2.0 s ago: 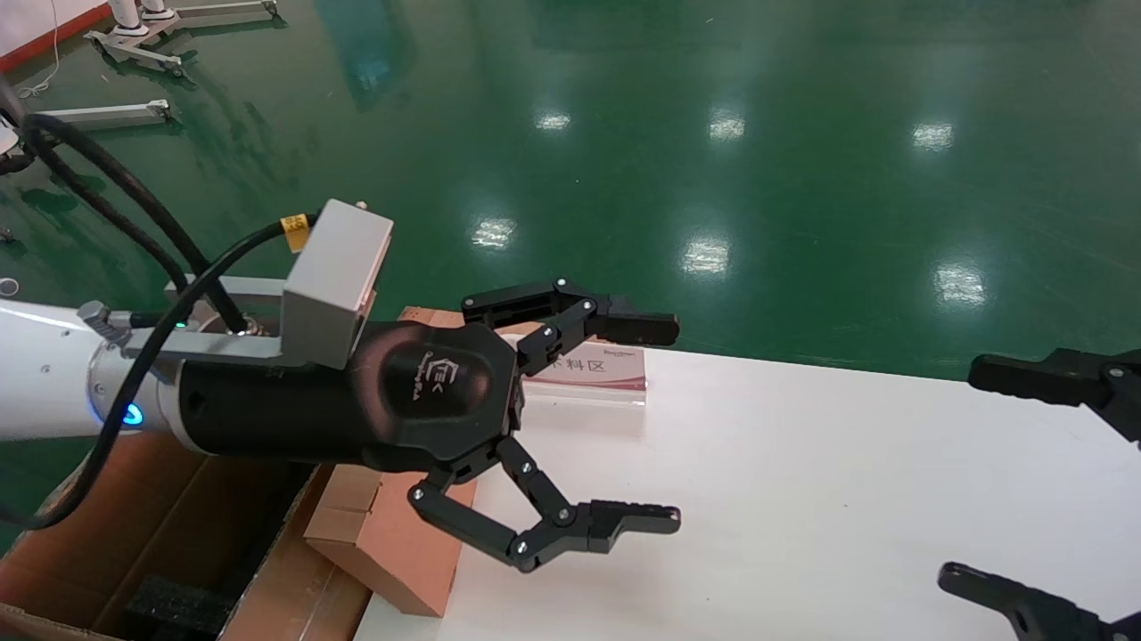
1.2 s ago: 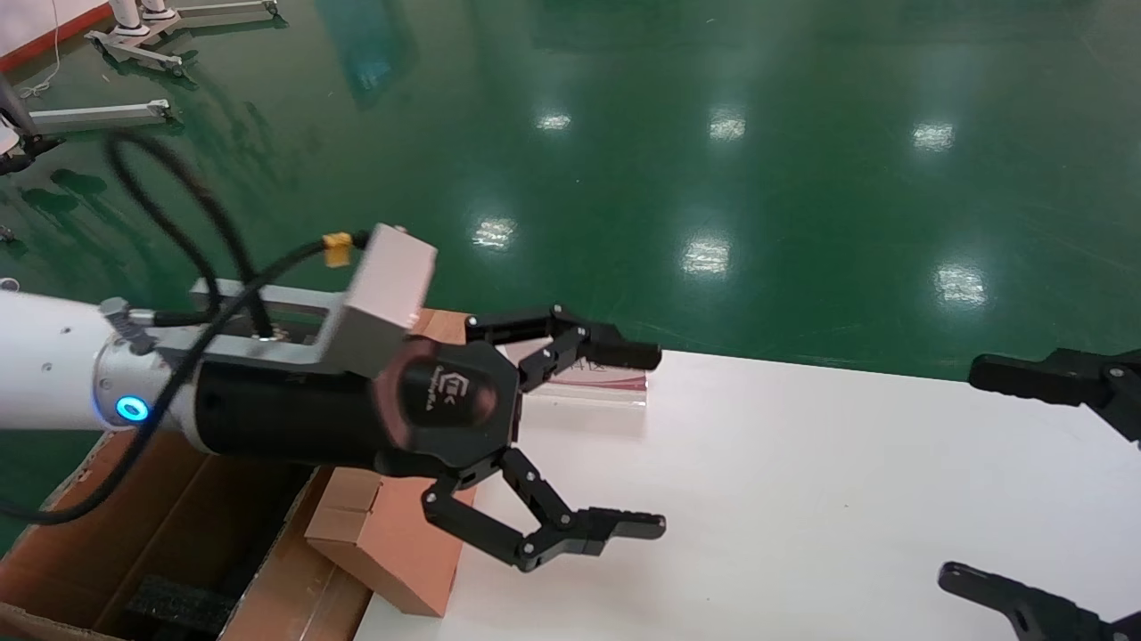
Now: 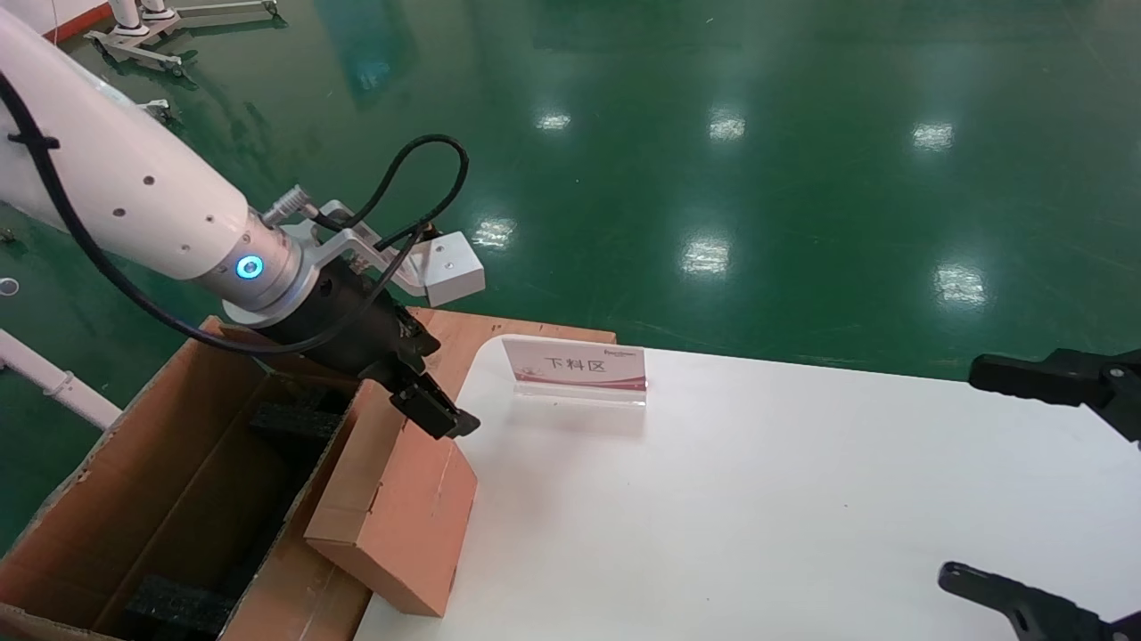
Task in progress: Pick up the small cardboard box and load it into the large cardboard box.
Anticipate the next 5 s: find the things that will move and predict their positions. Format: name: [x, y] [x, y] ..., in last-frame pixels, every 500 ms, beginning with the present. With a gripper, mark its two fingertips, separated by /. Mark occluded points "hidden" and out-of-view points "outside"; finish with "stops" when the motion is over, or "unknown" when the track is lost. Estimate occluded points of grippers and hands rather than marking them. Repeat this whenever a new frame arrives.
small cardboard box: [396, 500] [396, 500] [396, 500] [396, 500] [396, 500] [396, 500] [396, 500] [394, 499] [390, 484] [389, 481] [392, 334]
robot's left gripper: [481, 432]/[459, 364] [449, 436]/[417, 373] [427, 460]/[388, 401] [415, 476]/[374, 420] [411, 495]/[369, 441] [409, 507]/[367, 454] [409, 507]/[367, 454] [407, 504]/[372, 459] [402, 497]/[381, 470] [412, 480]/[403, 470] [424, 352]/[417, 346]
robot's right gripper: [1091, 605]/[1106, 409] [1091, 605]/[1106, 409] [1091, 605]/[1106, 409] [1091, 605]/[1106, 409] [1091, 605]/[1106, 409] [1091, 605]/[1107, 409] [1091, 604]/[1106, 409] [1076, 584]/[1092, 417] [1051, 536]/[1062, 442] [1044, 498]/[1048, 470] [1044, 488]/[1045, 479]

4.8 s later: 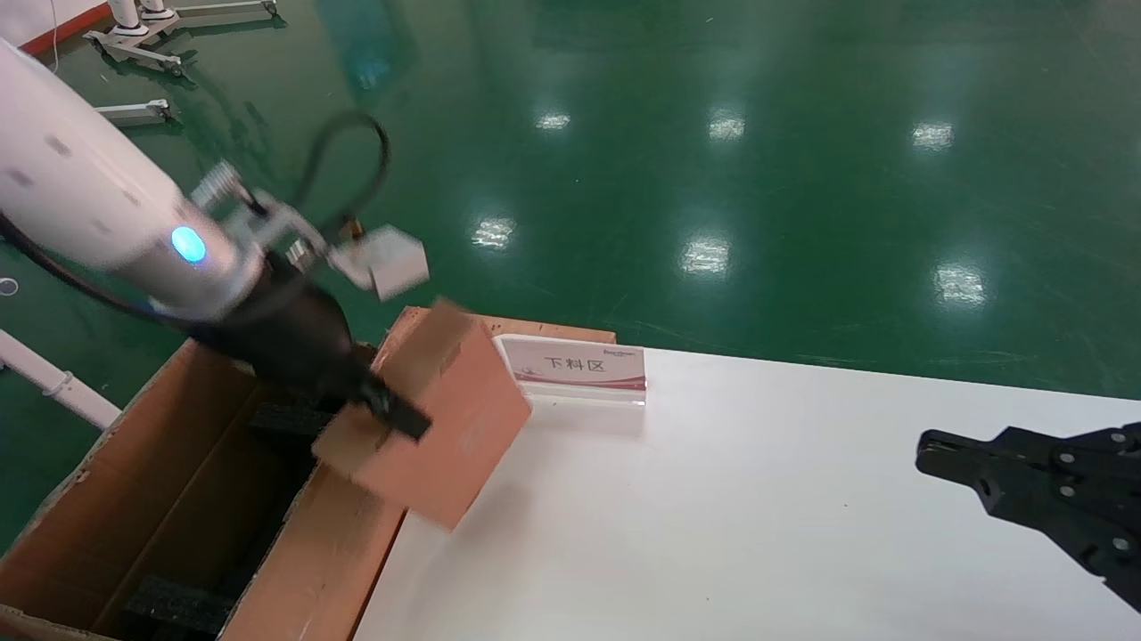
small cardboard box: [424, 415] [342, 214] [195, 299] [127, 383] [136, 434] [156, 457] [154, 457] [152, 456] [153, 460] [155, 464] [160, 472]
robot's left gripper: [434, 422]/[428, 414] [352, 255]/[345, 249] [204, 275]/[197, 268] [138, 411]/[132, 406] [147, 440]/[141, 435] [174, 459]/[169, 455] [166, 456]/[161, 453] [160, 454]/[154, 451] [156, 462]/[151, 458] [152, 464]/[146, 461] [157, 474]/[151, 471]
robot's right gripper: [1044, 489]/[1045, 478] [1044, 488]/[1045, 479] [1044, 489]/[1045, 478] [1045, 509]/[1051, 461] [1061, 557]/[1074, 429] [1085, 597]/[1101, 412] [1091, 605]/[1107, 408] stops

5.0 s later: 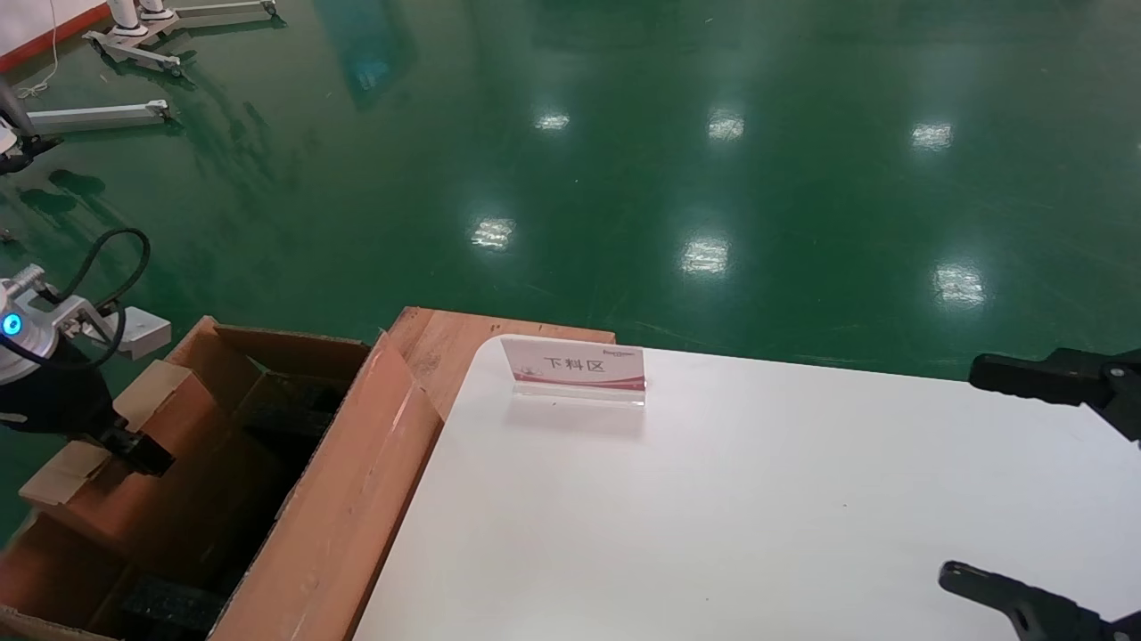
small cardboard box: [160, 472] [164, 488] [160, 490] [216, 515] [260, 536] stops
robot's left gripper: [157, 474]/[151, 471] [157, 496]/[151, 493] [157, 500]/[147, 495] [165, 503]/[137, 489] [211, 468]/[167, 440] [314, 382]/[274, 339] [390, 370]/[355, 320] [516, 413]/[494, 349] [630, 468]/[619, 380] [698, 517]/[698, 388] [679, 540]/[687, 367]

